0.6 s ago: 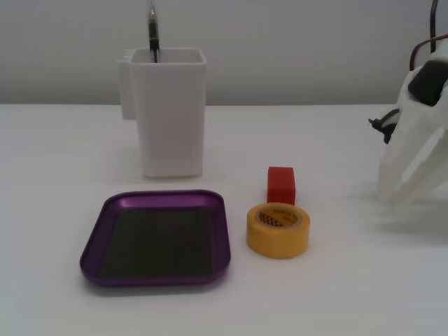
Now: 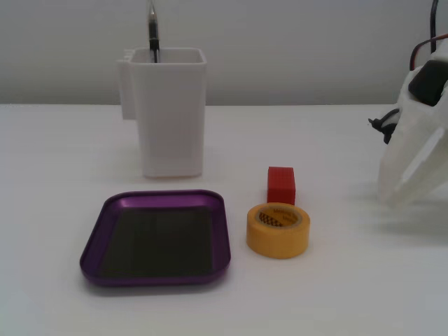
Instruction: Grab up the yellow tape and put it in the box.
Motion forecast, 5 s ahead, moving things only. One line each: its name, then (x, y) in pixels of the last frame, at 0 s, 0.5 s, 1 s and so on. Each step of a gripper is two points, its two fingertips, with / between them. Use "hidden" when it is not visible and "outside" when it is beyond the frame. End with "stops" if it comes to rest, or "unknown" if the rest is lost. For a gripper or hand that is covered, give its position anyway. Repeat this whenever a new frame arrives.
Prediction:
yellow tape roll: (278, 230) (278, 230) (278, 230) (278, 230) (278, 230) (280, 231) (284, 231) (284, 231) (286, 230) (297, 229) (296, 203)
white robot gripper: (382, 200)/(392, 206) (360, 187)/(381, 192) (337, 175)/(371, 179) (311, 191)/(351, 193) (281, 226)/(324, 224) (280, 231)/(325, 232) (279, 214)/(325, 216) (279, 198)/(324, 200) (291, 215)/(335, 215) (304, 224)/(339, 225) (304, 205)/(328, 211)

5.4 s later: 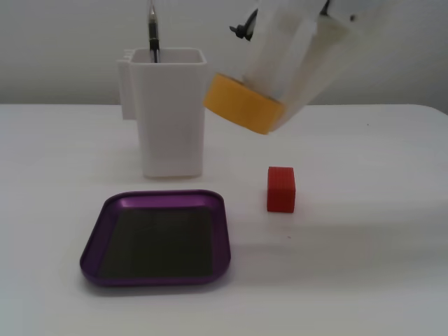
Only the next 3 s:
yellow tape roll: (244, 103) (160, 169) (165, 244) (166, 248) stops
white robot gripper: (253, 110)/(272, 129) (170, 174)/(194, 188) (176, 243)/(202, 253) (162, 230)/(205, 229) outside outside (360, 135)/(385, 160)

